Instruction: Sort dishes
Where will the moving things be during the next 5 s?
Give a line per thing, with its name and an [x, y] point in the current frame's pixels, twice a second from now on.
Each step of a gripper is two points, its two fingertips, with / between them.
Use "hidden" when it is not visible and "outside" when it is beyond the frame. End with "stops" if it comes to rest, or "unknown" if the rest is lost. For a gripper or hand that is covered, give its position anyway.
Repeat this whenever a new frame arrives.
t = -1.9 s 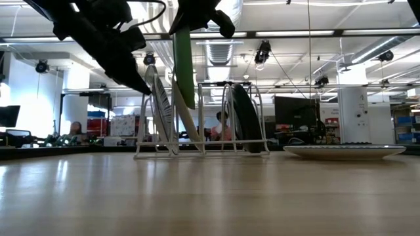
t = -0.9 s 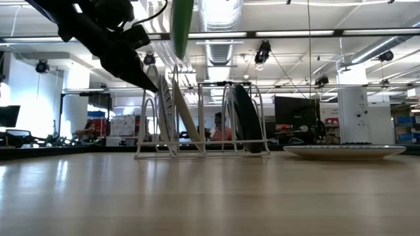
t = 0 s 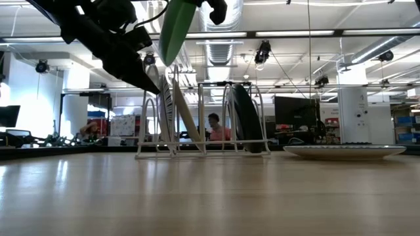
light green plate: [177, 24] [175, 35] [172, 45] [170, 56] [167, 66] [165, 78] [162, 89] [160, 97] [160, 99] [159, 102] [159, 106]
robot's left gripper: [159, 95]/[159, 95] [160, 94]/[160, 94] [161, 93]/[161, 93] [158, 83]/[158, 83] [147, 68]/[147, 68] [146, 62]/[146, 62] stops
robot's right gripper: outside [170, 7]/[170, 7] [165, 22]/[165, 22] [164, 35]/[164, 35] [162, 40]/[163, 40] [158, 56]/[158, 56] [156, 58]/[159, 59] [155, 57]/[158, 59] [151, 49]/[160, 57] [151, 43]/[165, 57] [151, 39]/[170, 55]

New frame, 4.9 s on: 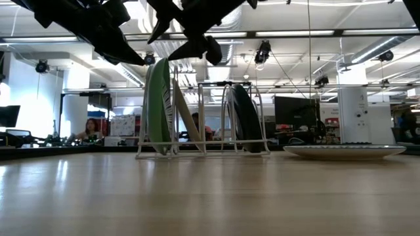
robot's left gripper: [145, 65]/[145, 65] [145, 65]/[145, 65] [142, 54]/[142, 54] [140, 51]/[140, 51] [144, 40]/[144, 40] [144, 22]/[144, 22] [161, 17]/[161, 17] [200, 39]/[200, 39] [245, 72]/[245, 72] [268, 65]/[268, 65] [268, 64]/[268, 64]
robot's right gripper: [151, 42]/[169, 57] [161, 37]/[182, 51] [229, 63]/[252, 67] [287, 85]/[306, 83] [310, 123]/[322, 117] [319, 147]/[329, 144] [340, 159]/[342, 157] [342, 155]/[342, 155] [358, 151]/[355, 151] [409, 137]/[394, 139] [394, 88]/[382, 93]

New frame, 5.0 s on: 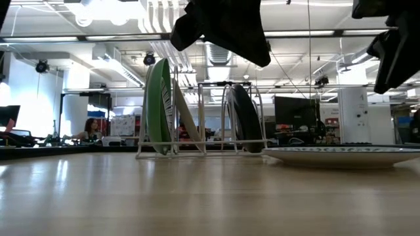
robot's left gripper: [268, 65]/[268, 65] [281, 92]/[281, 92] [278, 107]/[278, 107] [274, 131]/[274, 131] [280, 150]/[280, 150] [311, 127]/[311, 127] [275, 103]/[275, 103] [246, 54]/[246, 54] outside [267, 36]/[267, 36] [245, 111]/[247, 109]
robot's right gripper: [390, 88]/[379, 93] [353, 109]/[358, 113] [360, 135]/[367, 135] [368, 149]/[374, 151] [368, 155]/[374, 160] [366, 157]/[369, 160] [367, 154]/[368, 156] [366, 154]/[367, 155] [363, 153]/[364, 154] [359, 151]/[359, 152] [357, 150]/[357, 151]

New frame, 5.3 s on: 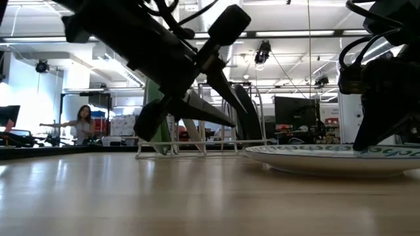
white floral patterned plate: [342, 159] [345, 160] [349, 160] [357, 162] [353, 159] [350, 145] [347, 134] [322, 126] [285, 105] [249, 78] [225, 30]
robot's left gripper: [238, 126]/[247, 117] [238, 153]/[259, 135] [239, 153]/[261, 133] [249, 143]/[270, 120] [268, 179]/[293, 156] [285, 156]/[308, 133] [288, 136]/[298, 126] [281, 122]/[284, 118] [269, 99]/[271, 97] [227, 34]/[230, 32] outside
robot's right gripper: [357, 150]/[358, 151] [358, 150]/[358, 151] [354, 149]/[354, 149] [355, 152]/[355, 152] [355, 156]/[355, 156] [353, 155]/[353, 155] [347, 148]/[347, 148] [345, 136]/[346, 137] [349, 121]/[350, 129] [359, 129]/[362, 139] [359, 129]/[362, 138]

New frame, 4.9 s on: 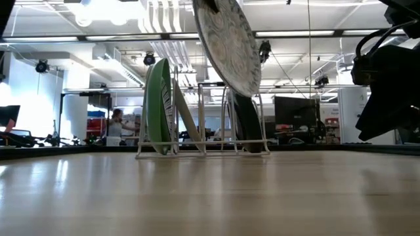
light green plate: [159, 106] [159, 106] [159, 106] [161, 106] [164, 106] [167, 106] [170, 106] [173, 107] stops
white floral patterned plate: [226, 37] [217, 24] [211, 38] [214, 51] [218, 69] [221, 88] [224, 102] [226, 113] [230, 118] stops
white wire dish rack: [203, 118] [203, 118] [203, 118] [204, 118] [208, 118] [211, 118] [214, 118] [217, 118] stops
black and white striped plate: [167, 113] [167, 113] [167, 113] [168, 113] [172, 113] [175, 113] [178, 114] [181, 114] stops
beige plate: [186, 115] [186, 115] [186, 115] [188, 115] [191, 115] [195, 115] [198, 115] stops
dark green plate: [247, 118] [247, 118] [247, 118] [248, 118] [251, 118] [254, 118] [256, 118] stops
robot's left gripper: [212, 10]/[215, 10] outside [203, 16]/[204, 16] [202, 29]/[204, 29] [204, 49]/[206, 49] [209, 64]/[211, 64] [221, 75]/[224, 75] [222, 84]/[225, 85] [219, 84]/[227, 84] [220, 74]/[231, 76] [223, 41]/[235, 42]
robot's right gripper: [359, 129]/[362, 138] [359, 130]/[362, 139] [360, 130]/[362, 139] [360, 131]/[362, 140] [360, 131]/[362, 140] [361, 132]/[363, 141] [361, 133]/[363, 142] [363, 134]/[364, 142] stops

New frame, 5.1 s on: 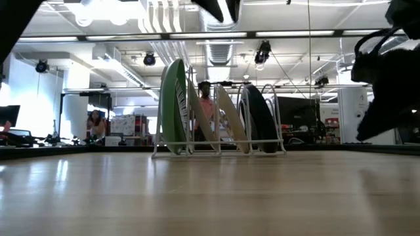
robot's left gripper: [223, 27]/[235, 27] outside outside outside outside outside [158, 12]/[157, 9] [131, 38]/[130, 36] [128, 53]/[127, 52] [125, 59]/[124, 58] [125, 63]/[125, 62]
robot's right gripper: [363, 135]/[362, 142] [317, 15]/[307, 34] outside outside outside outside outside [299, 20]/[299, 20] [307, 36]/[306, 36] [325, 7]/[324, 8] outside

